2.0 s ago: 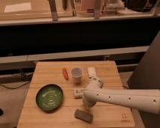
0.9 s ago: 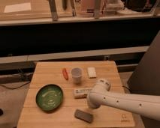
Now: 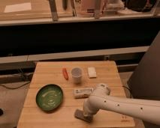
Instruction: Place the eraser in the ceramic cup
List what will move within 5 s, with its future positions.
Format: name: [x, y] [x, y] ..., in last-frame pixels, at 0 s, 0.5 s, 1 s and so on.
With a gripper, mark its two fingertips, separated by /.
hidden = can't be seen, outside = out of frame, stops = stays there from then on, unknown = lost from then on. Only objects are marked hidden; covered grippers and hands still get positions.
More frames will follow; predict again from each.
dark gray eraser: [84, 116] [84, 116] [84, 116] [84, 116] [84, 116] [85, 116] [86, 114] [85, 111] [84, 105] [83, 99] [82, 93]
robot's right gripper: [87, 119]/[83, 107] [86, 125]/[81, 105] [85, 126]/[81, 106] [85, 126]/[82, 107] [85, 119]/[84, 113] [86, 115]/[86, 114] [86, 113]/[86, 112] [86, 109]/[86, 108] [86, 105]/[86, 104] [85, 98]/[85, 97] [84, 94]/[84, 93]

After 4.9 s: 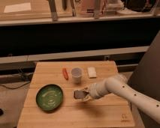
dark gray eraser: [82, 95] [83, 89] [84, 85] [83, 80] [82, 76] [79, 73] [76, 71] [73, 71] [73, 70] [74, 70] [74, 69]
robot's right gripper: [84, 95]/[83, 94] [85, 89]/[85, 88] [86, 85]/[86, 84] [85, 80]/[85, 79] [83, 76]/[83, 75] [80, 73]/[80, 72] [77, 72]/[77, 71] [74, 72]/[74, 71] [74, 71]/[74, 70] [75, 70]/[75, 69] [76, 69]/[76, 68]

